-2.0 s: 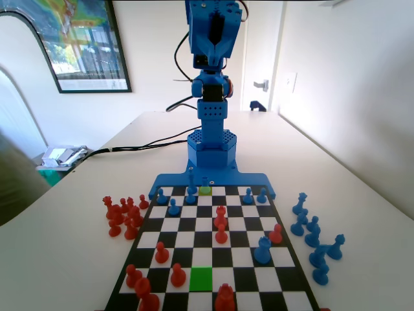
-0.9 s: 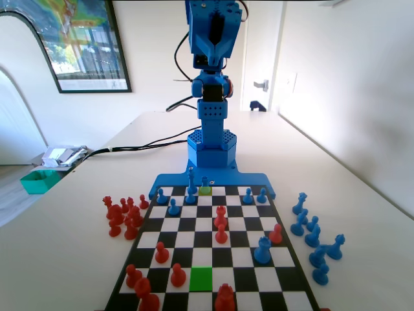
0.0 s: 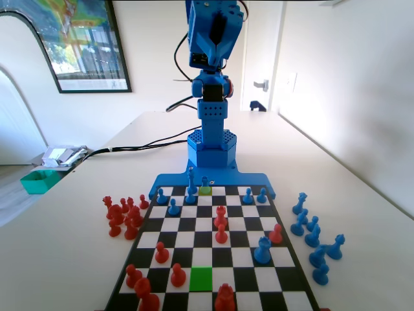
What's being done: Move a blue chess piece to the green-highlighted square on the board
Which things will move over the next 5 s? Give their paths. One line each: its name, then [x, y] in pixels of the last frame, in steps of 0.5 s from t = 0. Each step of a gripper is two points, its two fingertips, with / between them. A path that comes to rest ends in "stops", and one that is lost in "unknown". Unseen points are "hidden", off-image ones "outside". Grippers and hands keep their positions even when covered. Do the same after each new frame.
gripper: [209, 80]/[209, 80] [209, 68]/[209, 68] [194, 108]/[194, 108] [213, 154]/[214, 153] [215, 177]/[218, 173] [215, 190]/[218, 186] [215, 194]/[218, 189] [213, 192]/[216, 187] [213, 194]/[216, 189] [212, 195]/[215, 190] [209, 197]/[211, 192]

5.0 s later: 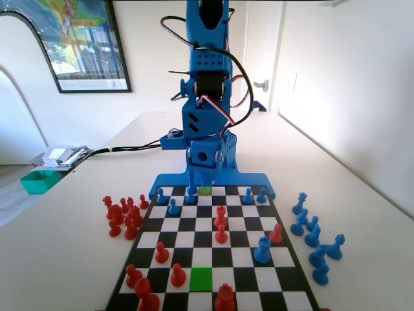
blue chess rook: [205, 185] [205, 185] [206, 184] [209, 181] [213, 183] [213, 197] [211, 214] [197, 242] [199, 264] [199, 271] [199, 271]
gripper: [209, 197]/[211, 192] [206, 198]/[208, 193] [205, 198]/[206, 196] [210, 195]/[211, 192] [212, 198]/[215, 196] [212, 210]/[216, 209] [205, 230]/[210, 229] [191, 258]/[196, 257] [192, 280]/[198, 280] [192, 289]/[197, 288] [192, 288]/[198, 288]

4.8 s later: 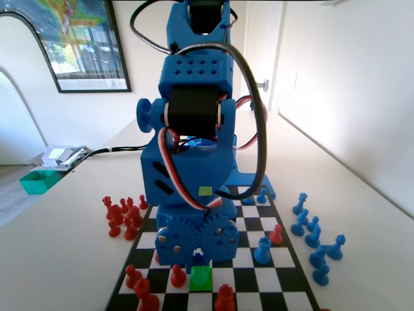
gripper: [192, 287]/[198, 287] [189, 293]/[195, 293] [191, 296]/[197, 296] [190, 301]/[206, 299] [199, 295]/[216, 294] [203, 286]/[221, 284] [201, 252]/[207, 252] [204, 182]/[204, 182] [207, 118]/[207, 118] [207, 90]/[207, 90] [207, 81]/[207, 81]

